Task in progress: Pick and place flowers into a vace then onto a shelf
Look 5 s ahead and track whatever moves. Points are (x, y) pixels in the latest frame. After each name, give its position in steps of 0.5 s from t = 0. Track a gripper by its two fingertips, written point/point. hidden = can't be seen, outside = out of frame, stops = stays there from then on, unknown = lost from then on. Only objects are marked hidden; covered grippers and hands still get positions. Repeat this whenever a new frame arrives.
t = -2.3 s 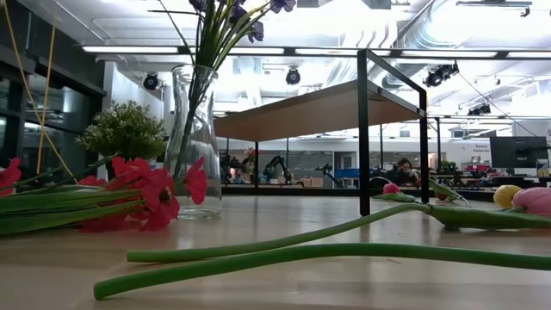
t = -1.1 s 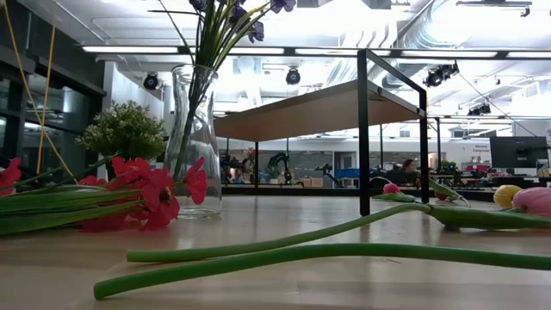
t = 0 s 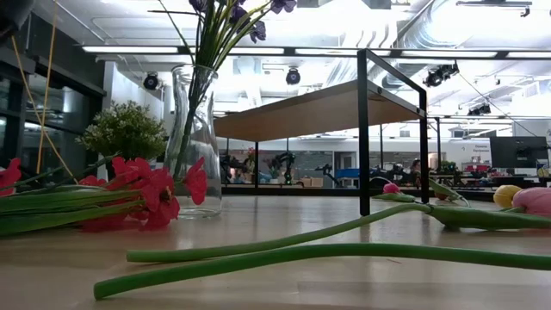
red flower bunch: (99, 198) (99, 198) (99, 197) (96, 188) (97, 165) (105, 89) (158, 42) (213, 20) hidden hidden hidden

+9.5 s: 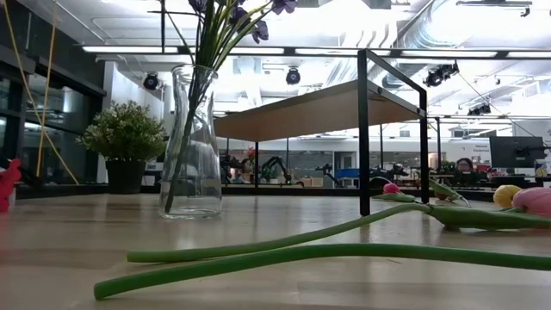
red flower bunch: (163, 13) (167, 12) (172, 11) (176, 11) (180, 12) (184, 13) (188, 15) (191, 18) (191, 21) stops
black robot gripper: outside outside outside outside outside (184, 5)/(189, 2) (187, 11)/(192, 7) (190, 20)/(195, 15) (190, 27)/(195, 22) (190, 28)/(195, 23) (189, 34)/(195, 29)

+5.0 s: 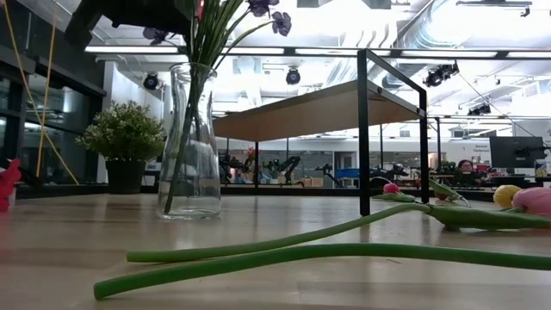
red flower bunch: (189, 24) (186, 27) (185, 31) (186, 35) (193, 43) (197, 50) stops
clear glass vase: (190, 141) (190, 141) (191, 140) (202, 139) (211, 140) stops
purple flower bunch: (206, 53) (206, 53) (206, 52) (211, 50) (220, 50) (224, 51) stops
black robot gripper: (189, 34)/(195, 29) (186, 40)/(195, 35) (180, 51)/(198, 36) (175, 58)/(197, 41) (172, 49)/(196, 41) (157, 26)/(182, 17) outside outside outside outside outside

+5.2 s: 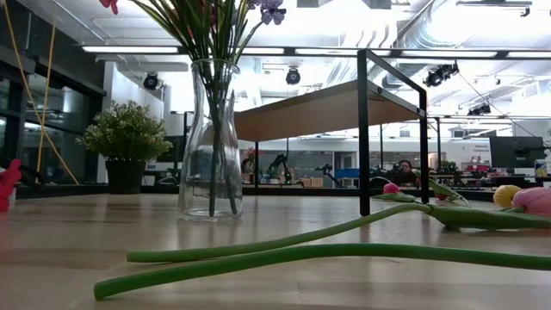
red flower bunch: (7, 184) (7, 184) (7, 184) (7, 184) (7, 184) (7, 184) (7, 184) (7, 184) (11, 192) (27, 188) (31, 128)

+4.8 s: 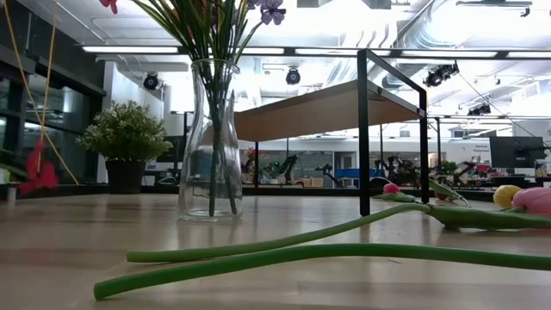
red flower bunch: (28, 168) (36, 67) (24, 45) (17, 31) hidden hidden hidden hidden hidden hidden hidden

